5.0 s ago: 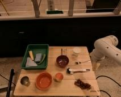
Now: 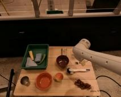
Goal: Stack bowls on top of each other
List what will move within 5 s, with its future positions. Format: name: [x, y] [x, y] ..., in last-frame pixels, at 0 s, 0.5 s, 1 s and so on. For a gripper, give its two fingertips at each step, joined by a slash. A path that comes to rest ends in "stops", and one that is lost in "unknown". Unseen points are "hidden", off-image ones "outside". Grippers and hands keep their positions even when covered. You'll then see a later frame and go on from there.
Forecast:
robot's right gripper: [83, 66]/[74, 56] [83, 65]/[72, 57] [82, 65]/[71, 57] [81, 64]/[70, 58] [80, 64]/[68, 59] [79, 64]/[67, 60] [78, 64]/[66, 60] [77, 63]/[66, 60] [77, 63]/[65, 60] [75, 65]/[64, 61] [73, 66]/[65, 63]

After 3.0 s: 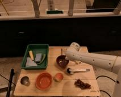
dark purple bowl: [63, 61] [63, 61] [63, 61] [63, 61] [63, 61] [60, 63] [58, 64] [55, 65] [53, 66] [50, 68] [48, 69]
robot's right gripper: [78, 64]/[66, 60] [77, 63]/[66, 60] [77, 63]/[65, 60] [75, 65]/[64, 61] [73, 66]/[65, 63] [69, 65]/[68, 64] [70, 63]/[69, 62] [68, 60]/[67, 60] [66, 61]/[65, 61] [63, 63]/[62, 63] [58, 66]/[57, 66]

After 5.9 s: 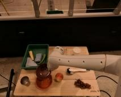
dark purple bowl: [44, 71] [43, 73] [43, 75] [43, 76] [44, 77] [44, 77] [44, 78] [44, 79] [44, 80] stops
robot's right gripper: [52, 71]/[51, 71] [50, 73]/[50, 73] [51, 74]/[50, 75] [51, 75]/[50, 75] [52, 76]/[51, 76] [53, 75]/[48, 77] [56, 72]/[45, 78] [56, 72]/[44, 77] [56, 71]/[44, 77] [56, 71]/[45, 76] [57, 70]/[45, 75]

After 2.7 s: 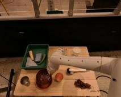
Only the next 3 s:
dark purple bowl: [44, 77] [44, 78] [44, 79] stops
robot's right gripper: [54, 74]/[46, 77] [56, 72]/[44, 78] [56, 72]/[44, 77] [56, 71]/[44, 76] [57, 70]/[45, 76] [57, 69]/[45, 75] [57, 69]/[45, 75]

